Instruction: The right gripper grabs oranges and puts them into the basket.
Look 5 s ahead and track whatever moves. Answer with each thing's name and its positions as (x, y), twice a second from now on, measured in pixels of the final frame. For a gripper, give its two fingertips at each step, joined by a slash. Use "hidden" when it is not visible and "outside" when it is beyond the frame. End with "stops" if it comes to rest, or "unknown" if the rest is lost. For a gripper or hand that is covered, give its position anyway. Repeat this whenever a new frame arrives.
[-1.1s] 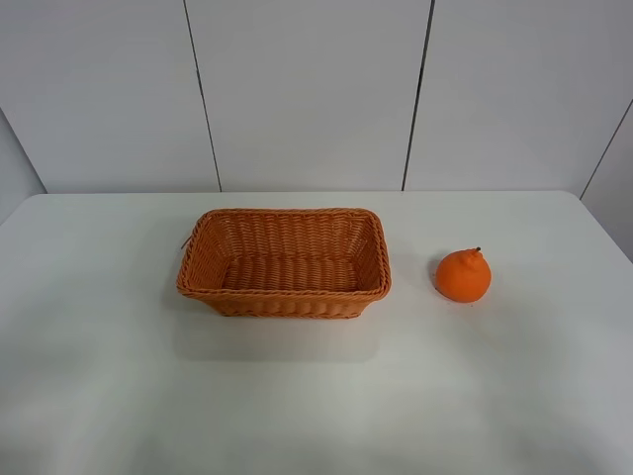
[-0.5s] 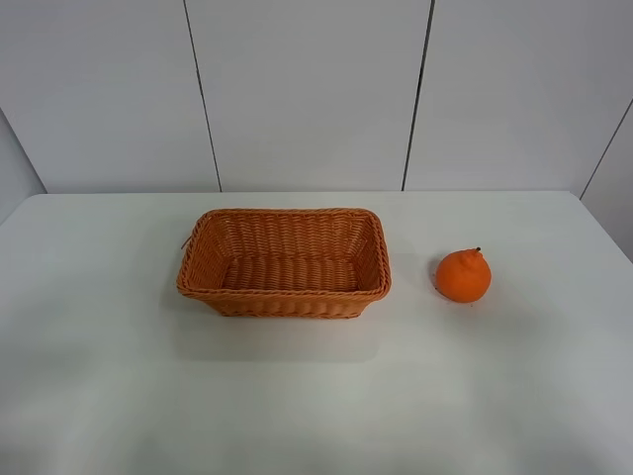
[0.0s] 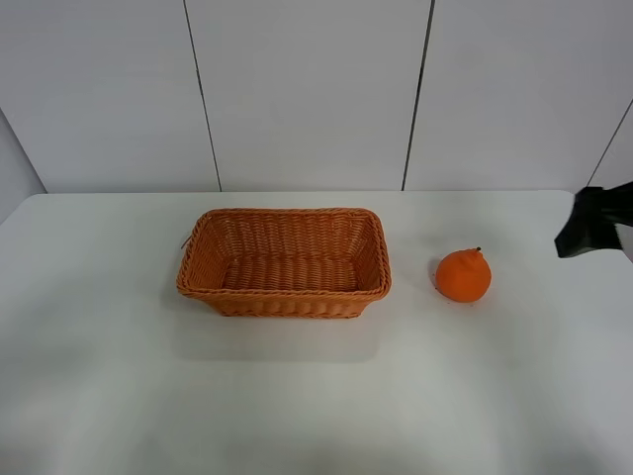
orange with a short stem: (463, 276) (463, 276) (462, 276) (464, 274) (456, 243) (423, 182) (351, 207) (301, 255) (299, 258) stops
black robot gripper: (561, 256)/(631, 253) (474, 246)/(538, 242) (442, 269)/(498, 263) (444, 279)/(487, 271) (444, 246)/(471, 234) (410, 185)/(439, 170) (339, 209)/(365, 196) (305, 241)/(334, 231) (334, 212)/(377, 200) (365, 183)/(422, 171) (427, 171)/(489, 165)

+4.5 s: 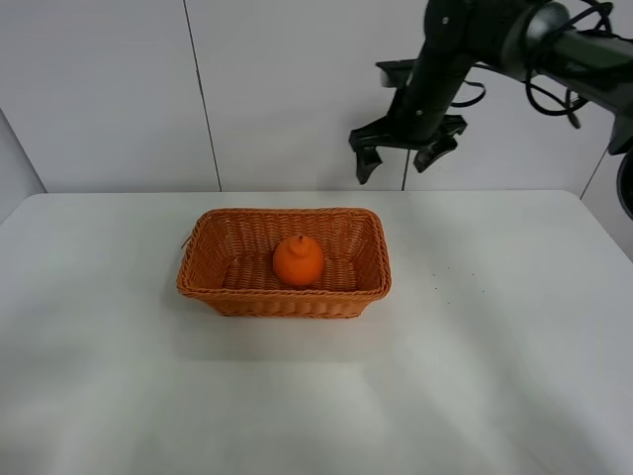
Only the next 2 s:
black robot gripper: (362, 183)/(419, 171) (425, 172)/(486, 166) (489, 182)/(559, 179) (565, 320)/(617, 319) outside

